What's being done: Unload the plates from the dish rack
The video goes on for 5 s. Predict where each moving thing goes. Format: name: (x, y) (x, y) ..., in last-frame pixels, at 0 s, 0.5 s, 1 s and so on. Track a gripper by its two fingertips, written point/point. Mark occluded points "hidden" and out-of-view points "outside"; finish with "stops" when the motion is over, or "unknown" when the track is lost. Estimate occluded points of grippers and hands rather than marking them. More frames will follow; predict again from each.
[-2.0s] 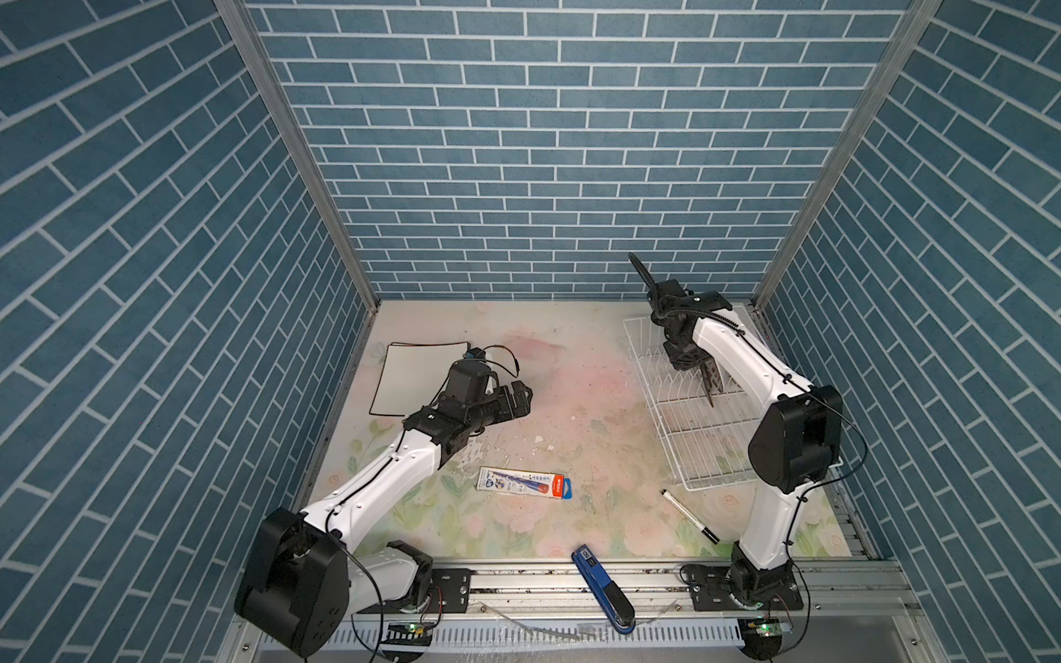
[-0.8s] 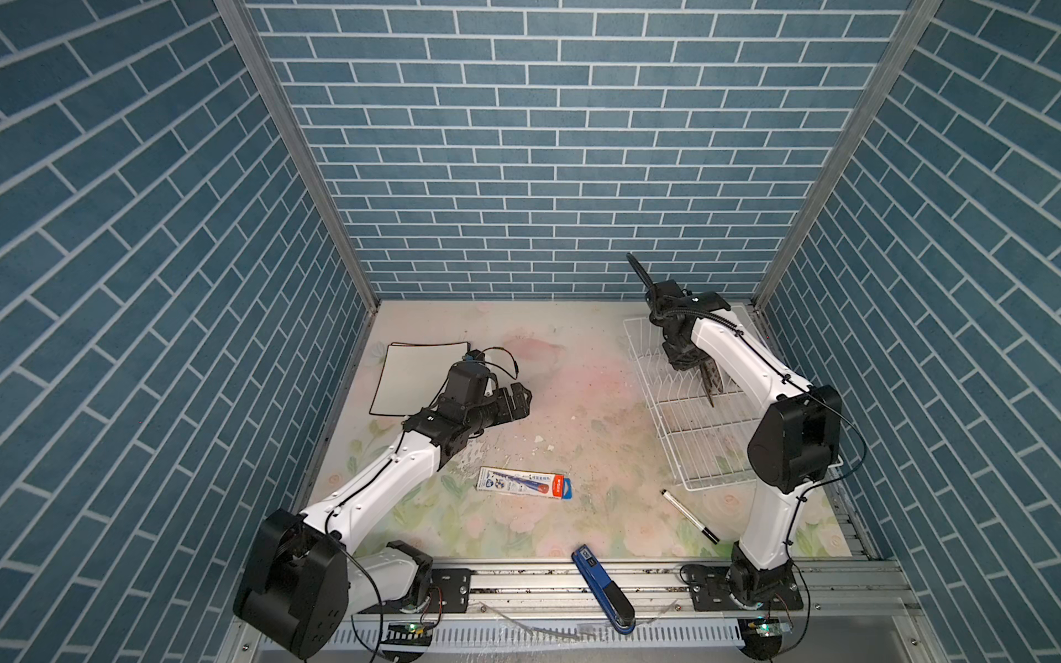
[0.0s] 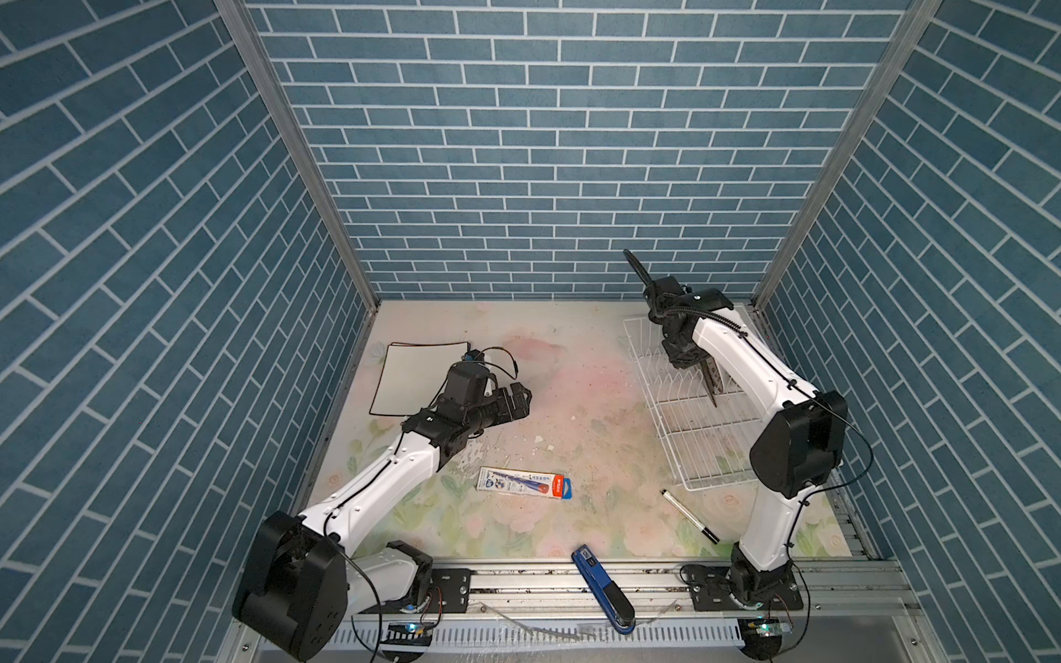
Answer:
square floral plate: (693, 355) (695, 351) (694, 345) (689, 339) (680, 333) (661, 333) (643, 333) (623, 328) (606, 321) (597, 327) (589, 336)
robot's left gripper: (494, 404)/(530, 394) (493, 405)/(529, 395) (492, 404)/(528, 393) (491, 402)/(527, 390) (487, 402)/(523, 390) (501, 400)/(531, 384) (502, 399)/(530, 386) (516, 380)/(541, 366) (507, 373)/(526, 355) (511, 362)/(528, 345) (515, 359)/(530, 343)
robot's right gripper: (697, 354)/(703, 351) (698, 351)/(703, 347) (700, 343)/(705, 340) (696, 340)/(702, 337) (692, 341)/(698, 338) (685, 343)/(693, 341) (674, 340)/(681, 339) (643, 349)/(649, 349) (629, 334)/(633, 336) (620, 344)/(622, 346) (615, 353)/(617, 356)

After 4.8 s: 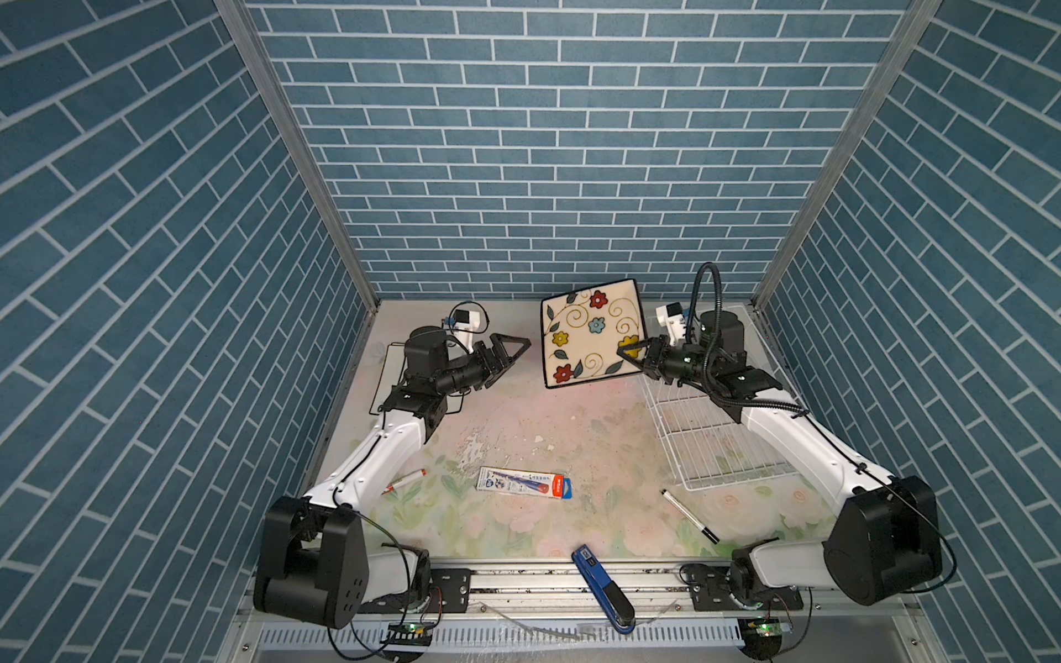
square floral plate: (594, 333) (588, 336) (586, 336) (583, 338) (579, 337) (572, 340) (572, 339) (558, 333) (541, 330) (506, 341) (468, 360)
robot's left gripper: (514, 359)/(529, 343) (519, 356)/(531, 342) (525, 346)/(534, 334) (537, 340)/(542, 327) (543, 336)/(546, 327) (544, 332)/(545, 327) (544, 330)/(544, 328) (526, 326)/(526, 324) (509, 327)/(510, 324) (474, 339)/(475, 336) (442, 369)/(443, 366)

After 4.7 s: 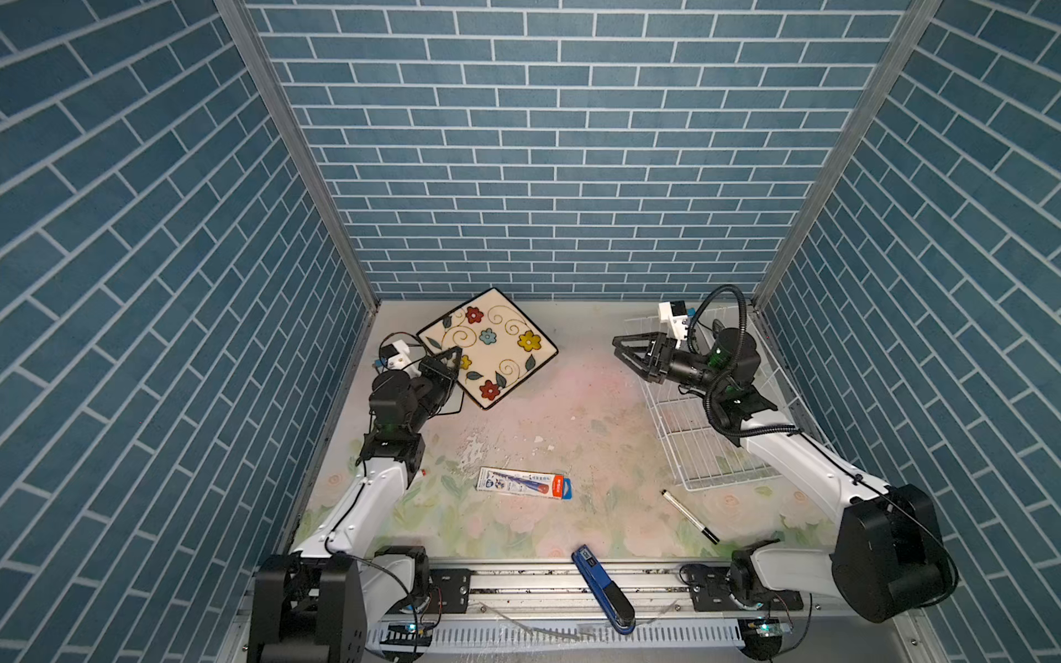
square floral plate: (487, 348) (451, 370) (426, 381) (423, 383) (415, 379) stops
robot's left gripper: (458, 351)/(459, 348) (428, 381)/(429, 377) (407, 399)/(408, 395) (405, 401)/(405, 397) (398, 402)/(398, 398) (395, 398)/(395, 394) stops

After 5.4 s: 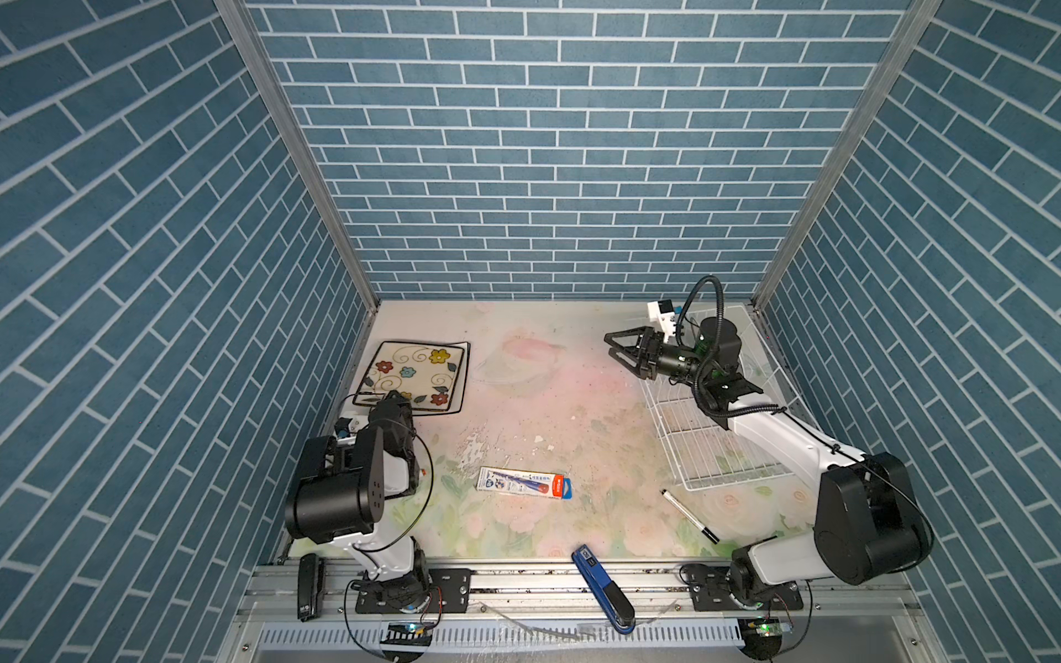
robot's left gripper: (394, 395)/(393, 392) (395, 397)/(395, 393) (397, 398)/(396, 394) (397, 396)/(397, 393) (397, 393)/(395, 385) (395, 387)/(392, 377) (399, 394)/(395, 377) (403, 402)/(397, 378) (404, 409)/(398, 381) (407, 406)/(400, 376) (409, 404)/(404, 369)

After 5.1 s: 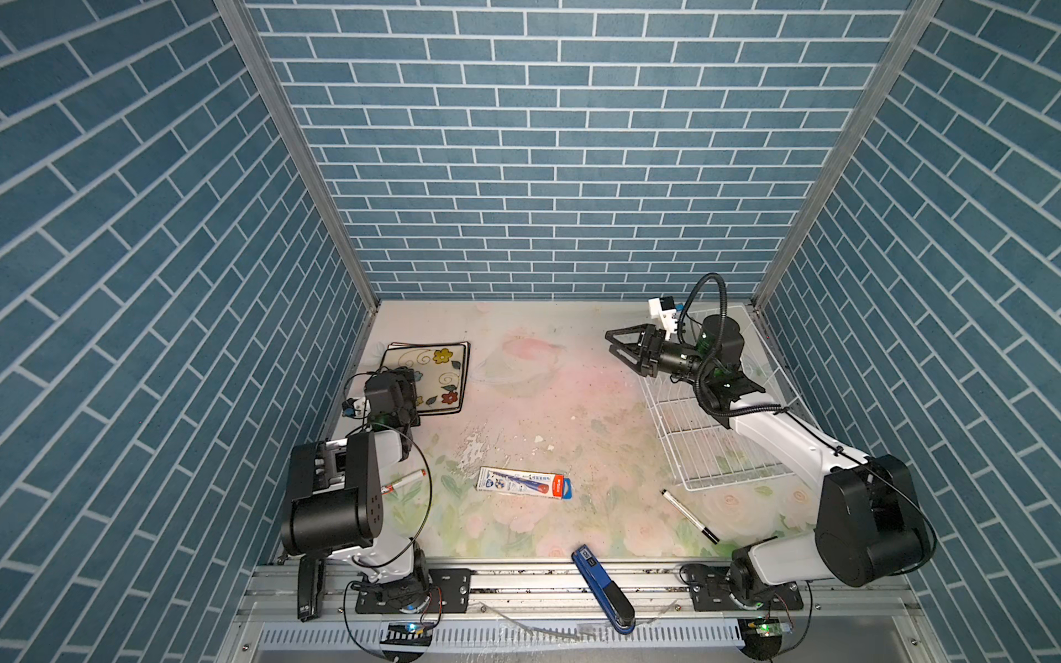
robot's right gripper: (607, 334)/(610, 347) (608, 334)/(611, 347) (608, 334)/(611, 347) (608, 334)/(611, 347) (609, 333)/(612, 346) (610, 332)/(613, 345) (611, 332)/(613, 344) (612, 332)/(614, 344) (612, 331)/(614, 344) (612, 340)/(617, 351) (626, 351)/(639, 360)

